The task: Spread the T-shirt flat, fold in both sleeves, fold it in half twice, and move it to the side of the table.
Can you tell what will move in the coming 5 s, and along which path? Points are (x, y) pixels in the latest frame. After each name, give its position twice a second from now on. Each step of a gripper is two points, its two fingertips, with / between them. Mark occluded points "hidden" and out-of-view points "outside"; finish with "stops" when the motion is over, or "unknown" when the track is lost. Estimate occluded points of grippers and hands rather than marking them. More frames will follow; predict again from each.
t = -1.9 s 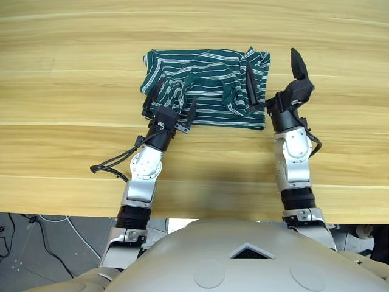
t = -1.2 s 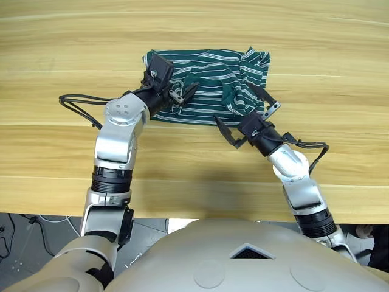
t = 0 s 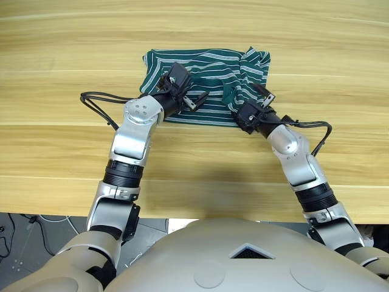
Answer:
green striped T-shirt: (207, 88) (207, 88) (207, 88) (207, 88) (208, 84) (216, 65) (227, 37) (238, 9) (236, 56) (224, 106) (218, 129)
left gripper: (179, 75)/(208, 92) (182, 78)/(205, 92) (186, 82)/(201, 91) (191, 86)/(196, 90) (181, 58)/(184, 61) outside outside outside (174, 87)/(174, 91) (183, 144)/(183, 147) (184, 122)/(191, 136)
right gripper: (232, 111)/(252, 84) (234, 102)/(243, 90) (235, 97)/(238, 94) (235, 98)/(238, 95) (255, 73)/(259, 70) outside outside outside (318, 63)/(320, 57) (290, 132)/(290, 122) (267, 126)/(275, 114)

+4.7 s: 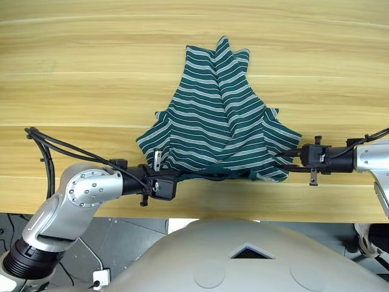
green striped T-shirt: (218, 127) (218, 131) (218, 134) (217, 133) (217, 132) (218, 129) (220, 123) (222, 116) (224, 111) (224, 109) (222, 115)
left gripper: (187, 172)/(187, 176) (182, 89)/(194, 110) (179, 44)/(197, 72) (179, 56)/(196, 77) (179, 69)/(195, 82) (177, 77)/(192, 85) (174, 79)/(189, 87) (170, 80)/(185, 88) (169, 70)/(185, 78) (172, 43)/(189, 49) (172, 32)/(190, 38)
right gripper: (275, 166)/(275, 155) (262, 99)/(274, 86) (253, 64)/(271, 51) (252, 77)/(264, 67) (251, 90)/(258, 83) (254, 95)/(259, 90) (266, 88)/(272, 83) (278, 81)/(285, 76) (282, 86)/(291, 79) (275, 109)/(287, 98) (268, 148)/(278, 132)

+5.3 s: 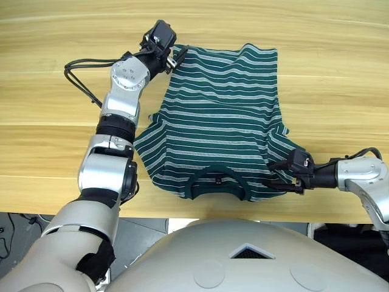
green striped T-shirt: (220, 127) (222, 124) (222, 125) (223, 125) (224, 126) (224, 126) (224, 126) (224, 126) (226, 125) (228, 125) (229, 126)
left gripper: (171, 40)/(188, 47) (142, 38)/(163, 55) (119, 46)/(143, 60) (129, 109)/(139, 112) (138, 143)/(141, 139) (143, 137)/(147, 133) (142, 136)/(145, 134) (141, 136)/(144, 134) (166, 145)/(169, 146) (179, 153)/(182, 154) (183, 158)/(187, 160)
right gripper: (263, 184)/(268, 165) (272, 175)/(275, 158) (278, 178)/(280, 160) (347, 73)/(348, 70) (388, 8)/(388, 13) (382, 9)/(386, 13) (369, 20)/(378, 23) (355, 31)/(370, 33) (349, 41)/(365, 41) (348, 46)/(364, 47) (344, 50)/(359, 51)

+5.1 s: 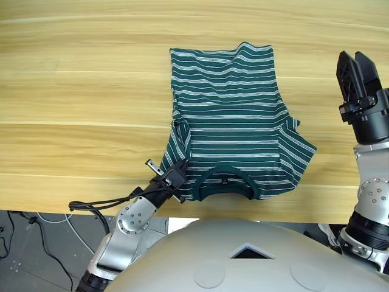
left gripper: (184, 159)/(188, 161) (120, 140)/(135, 136) (57, 121)/(83, 112) (10, 106)/(44, 93) (27, 109)/(61, 96) (40, 113)/(72, 101) (46, 116)/(79, 105) (48, 119)/(80, 108) (64, 118)/(97, 111) (80, 117)/(114, 114) (99, 120)/(132, 120)
right gripper: (343, 51)/(358, 52) (339, 80)/(351, 82) (334, 109)/(343, 112) (327, 135)/(334, 137) (306, 149)/(318, 144) (302, 146)/(315, 141) (302, 146)/(314, 141) (304, 148)/(309, 147) (288, 153)/(292, 151) (272, 158)/(275, 155) (262, 151)/(265, 147)

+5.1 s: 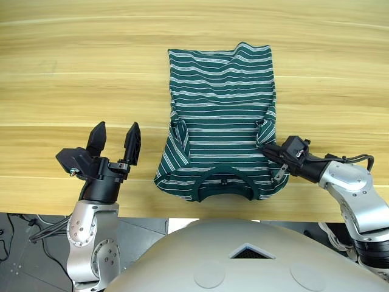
green striped T-shirt: (222, 124) (221, 125) (221, 125) (221, 125) (221, 125) (221, 125) (221, 125) (221, 125) (221, 125) (221, 128) (221, 135)
left gripper: (103, 121)/(136, 122) (100, 120)/(132, 120) (105, 120)/(137, 122) (96, 95)/(66, 61) (137, 164)/(140, 151) (158, 176)/(161, 164) (162, 175)/(165, 163) (163, 174)/(167, 165) (165, 172)/(167, 168) (165, 175)/(166, 173) (163, 177)/(163, 180)
right gripper: (260, 149)/(263, 145) (254, 167)/(257, 157) (252, 153)/(264, 133) (328, 103)/(362, 72) (304, 160)/(311, 135) (282, 176)/(286, 149) (277, 183)/(277, 158) (278, 178)/(276, 163) (278, 171)/(275, 167) (276, 172)/(275, 168) (278, 176)/(278, 171)

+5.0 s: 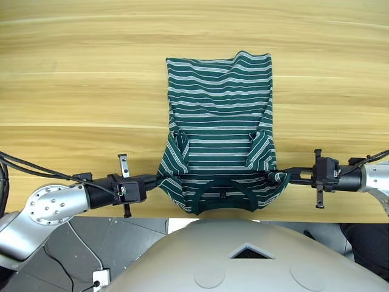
green striped T-shirt: (221, 134) (221, 142) (217, 106) (219, 95) (224, 86) (228, 77) (229, 77) (229, 77) (234, 77) (229, 92) (208, 120)
left gripper: (163, 178)/(163, 181) (149, 170)/(149, 174) (156, 98)/(158, 102) (164, 76)/(165, 79) (167, 63)/(169, 66) (169, 51)/(173, 53) (79, 17)/(103, 17) outside outside outside (122, 1)/(171, 0)
right gripper: (277, 177)/(277, 172) (293, 161)/(293, 156) (270, 98)/(273, 93) (265, 76)/(269, 72) (276, 63)/(281, 60) (287, 51)/(292, 48) (325, 17)/(352, 16) (239, 2)/(272, 0) (249, 53)/(276, 27) (257, 89)/(284, 64) (227, 127)/(257, 107)

